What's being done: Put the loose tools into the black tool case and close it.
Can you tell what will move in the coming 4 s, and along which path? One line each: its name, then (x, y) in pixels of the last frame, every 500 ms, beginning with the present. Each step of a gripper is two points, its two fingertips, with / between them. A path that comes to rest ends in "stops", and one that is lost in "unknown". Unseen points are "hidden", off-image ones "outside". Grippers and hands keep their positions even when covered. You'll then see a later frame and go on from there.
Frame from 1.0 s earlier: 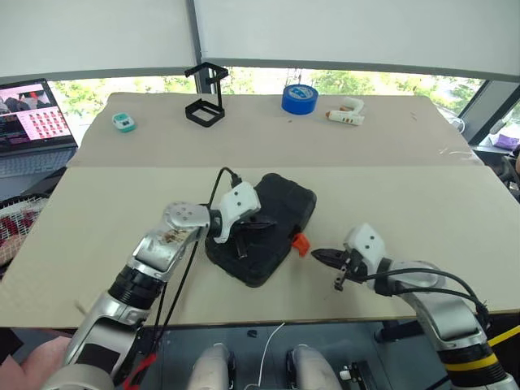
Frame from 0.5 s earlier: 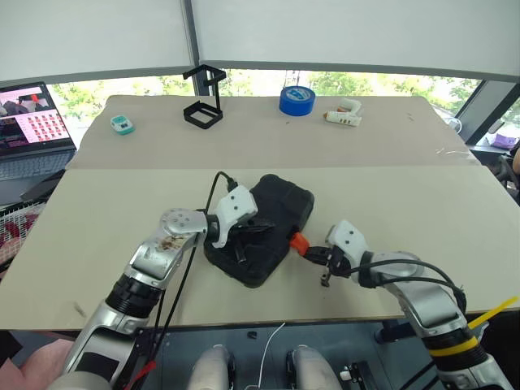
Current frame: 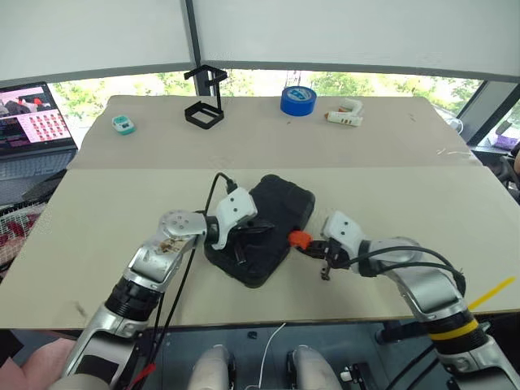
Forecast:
orange case latch: (300, 240) (300, 240) (300, 240) (300, 240) (298, 244) (291, 240) (288, 239) stops
left gripper: (275, 227)/(273, 224) (275, 227)/(273, 225) (275, 227)/(273, 225) (275, 227)/(273, 225) (275, 227)/(273, 225) (271, 227)/(270, 225) (265, 231)/(261, 223) (258, 234)/(252, 222) (236, 241)/(226, 221)
right gripper: (296, 245)/(296, 248) (302, 244)/(302, 246) (309, 242)/(309, 244) (312, 238)/(312, 240) (301, 245)/(301, 246) (293, 244)/(293, 245) (299, 241)/(296, 246) (304, 237)/(299, 247) (318, 236)/(310, 256)

